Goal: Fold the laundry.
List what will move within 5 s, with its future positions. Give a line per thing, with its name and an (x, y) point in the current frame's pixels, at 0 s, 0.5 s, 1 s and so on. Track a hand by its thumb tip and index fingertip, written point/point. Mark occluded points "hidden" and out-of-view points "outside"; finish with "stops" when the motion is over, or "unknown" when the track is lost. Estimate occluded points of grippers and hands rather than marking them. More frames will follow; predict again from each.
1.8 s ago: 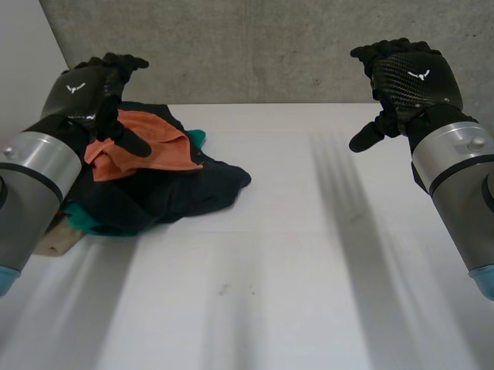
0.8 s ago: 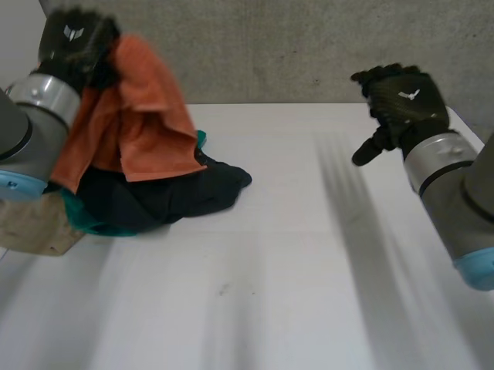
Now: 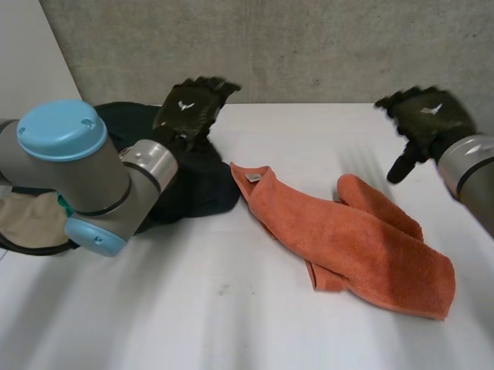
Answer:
orange towel: (351, 241) (351, 241) (351, 241) (351, 241) (336, 225) (316, 204) (292, 199) (283, 223) (286, 221) (288, 200) (293, 166)
black shorts: (139, 166) (127, 162) (110, 165) (92, 169) stops
green garment: (127, 181) (123, 179) (104, 177) (85, 176) hidden hidden hidden (81, 176) (81, 176) hidden hidden
beige garment: (68, 193) (68, 193) (60, 183) (52, 173) hidden hidden hidden hidden (50, 171) stops
left robot hand: (202, 148)/(238, 88) (179, 182)/(194, 150) (189, 181)/(209, 133) (199, 181)/(223, 115) (198, 179)/(218, 124) (194, 177)/(209, 138) (185, 182)/(197, 145) (173, 230)/(190, 178) (179, 247)/(199, 204) (172, 191)/(188, 158) (153, 106)/(160, 85)
right robot hand: (392, 179)/(377, 105) (360, 240)/(336, 173) (387, 238)/(360, 169) (414, 236)/(384, 166) (411, 215)/(386, 157) (401, 189)/(382, 147) (369, 181)/(351, 140) (389, 233)/(364, 181) (418, 238)/(397, 207) (439, 197)/(423, 169) (492, 140)/(477, 106)

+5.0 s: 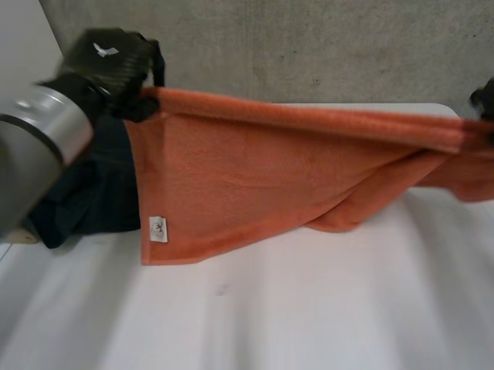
orange towel: (293, 166) (320, 176) (313, 103) (312, 188) (310, 189) (310, 192) (309, 179) (308, 46) (305, 198) (317, 220) (319, 210)
left robot hand: (153, 106)/(160, 85) (157, 86)/(163, 69) (149, 86)/(157, 66) (151, 158)/(158, 144) (139, 148)/(147, 133) (133, 153)/(142, 137) (125, 173)/(136, 154) outside (142, 242)/(157, 217) (148, 231)/(165, 197) (174, 176)/(190, 129)
right robot hand: (492, 140)/(477, 106) (491, 127)/(472, 92) (462, 116)/(446, 83) (426, 231)/(415, 204) (441, 240)/(430, 209) (462, 215)/(457, 191) (492, 189)/(492, 156) outside (471, 218)/(452, 192) (473, 221)/(468, 194) (459, 186)/(442, 146)

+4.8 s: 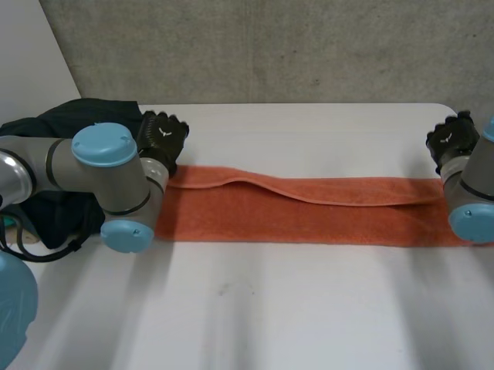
orange towel: (319, 210) (320, 210) (320, 209) (319, 207) (330, 210) (362, 219) (318, 217) (314, 217) (290, 219) (289, 219) (284, 220)
left robot hand: (173, 171)/(186, 133) (177, 183)/(196, 124) (184, 168)/(203, 111) (177, 146)/(188, 85) (186, 178)/(199, 109) (177, 170)/(192, 100) (185, 176)/(207, 112) (228, 189)/(250, 111) (223, 184)/(243, 106) (275, 215)/(294, 150) (254, 241)/(277, 177)
right robot hand: (442, 173)/(430, 144) (484, 205)/(461, 149) (457, 191)/(443, 133) (457, 177)/(453, 124) (492, 234)/(484, 212) outside (299, 250)/(265, 213) (383, 253)/(358, 218) (277, 249)/(247, 201) (341, 218)/(332, 153) (345, 239)/(332, 186)

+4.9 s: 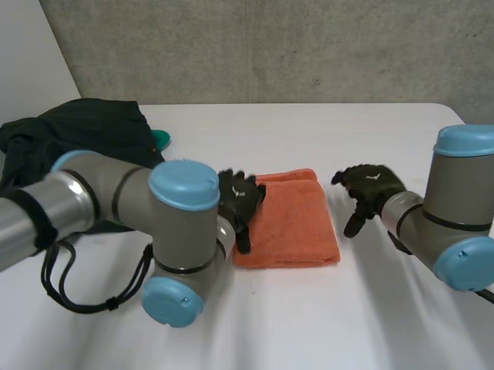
orange towel: (284, 220) (283, 220) (279, 220) (400, 173) (469, 155) (472, 161) stops
black shorts: (89, 170) (89, 170) (89, 170) (89, 170) (89, 170) (89, 170) (91, 170) (100, 168) (115, 167) (132, 166) (278, 248)
green garment: (81, 176) (81, 176) (81, 176) (81, 176) (81, 176) hidden (81, 176) (84, 176) (88, 175) (91, 174) (94, 173)
left robot hand: (245, 250)/(262, 190) (291, 206)/(337, 128) (289, 212)/(336, 136) (291, 204)/(338, 125) (296, 199)/(345, 117) (268, 151)/(301, 59) (122, 156)/(136, 124) (206, 146)/(221, 127) (220, 141)/(235, 121) (201, 139)/(214, 119) (330, 239)/(347, 219)
right robot hand: (349, 234)/(333, 181) (329, 261)/(325, 205) (306, 239)/(306, 205) (424, 182)/(421, 158) (482, 163)/(489, 146) (466, 139)/(462, 79) (399, 220)/(364, 154) (402, 222)/(369, 152) (409, 220)/(381, 149) (412, 223)/(386, 153) (426, 211)/(402, 139)

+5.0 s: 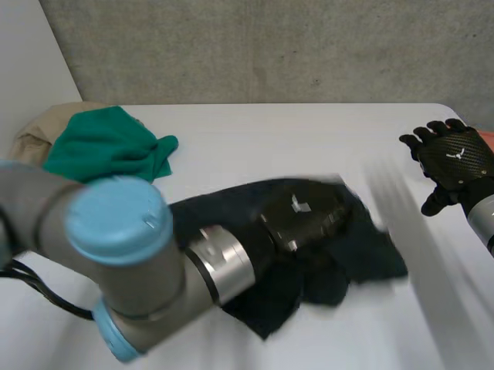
black shorts: (278, 248) (273, 252) (272, 252) (268, 215) (254, 86) (272, 147) (281, 192) (282, 197) (271, 197) stops
left robot hand: (330, 239)/(347, 219) (220, 205)/(235, 159) (170, 202)/(183, 166) (153, 145)/(162, 129) outside (154, 55)/(162, 35) (170, 92)/(177, 24) (208, 215)/(223, 174) (161, 199)/(171, 179) (159, 204)/(170, 185) (174, 224)/(189, 204)
right robot hand: (426, 211)/(402, 139) (371, 210)/(343, 148) (339, 200)/(319, 163) (345, 140)/(333, 121) outside (378, 60)/(364, 35) (352, 130)/(336, 70) (364, 239)/(336, 175) (370, 260)/(350, 198) (372, 258)/(356, 200) (375, 255)/(358, 204)

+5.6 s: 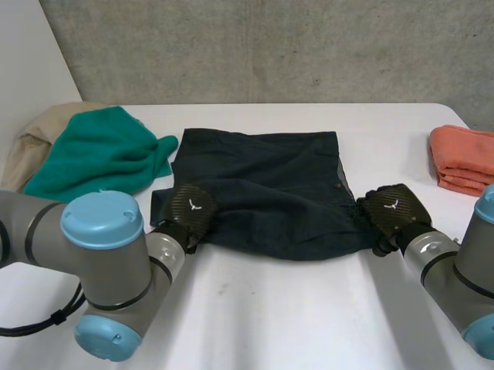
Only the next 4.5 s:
black shorts: (269, 197) (280, 211) (289, 222) (287, 197) (284, 198) (316, 212) (294, 221) (279, 224) stops
left robot hand: (192, 248)/(211, 226) (172, 280)/(194, 243) (174, 269)/(196, 230) (198, 169)/(210, 141) (198, 160)/(217, 109) (202, 172)/(220, 100) (200, 168)/(212, 88) (231, 177)/(247, 114) (242, 215)/(265, 155) (235, 214)/(262, 143)
right robot hand: (377, 251)/(361, 208) (412, 274)/(381, 235) (432, 271)/(399, 235) (393, 189)/(375, 163) (389, 201)/(364, 164) (427, 207)/(410, 179) (311, 246)/(275, 207) (296, 233)/(267, 173) (331, 221)/(307, 160) (340, 217)/(310, 154)

